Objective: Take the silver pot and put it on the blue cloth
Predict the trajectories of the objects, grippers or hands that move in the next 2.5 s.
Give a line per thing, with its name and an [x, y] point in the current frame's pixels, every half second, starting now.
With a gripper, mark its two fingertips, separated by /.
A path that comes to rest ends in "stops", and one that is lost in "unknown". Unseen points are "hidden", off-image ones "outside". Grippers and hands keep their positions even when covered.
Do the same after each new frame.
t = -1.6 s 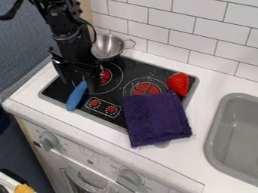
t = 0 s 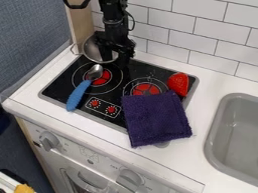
silver pot: [100, 49] [98, 47] [103, 56] [118, 79] [132, 103] [135, 100]
dark blue cloth: [156, 118] [156, 118] [156, 118] [155, 117] [155, 116] [156, 113]
black robot gripper: [107, 60]/[123, 68] [109, 53]/[118, 58] [117, 60]/[121, 63] [133, 89]/[137, 93] [150, 118]/[154, 123] [150, 114]/[157, 126]

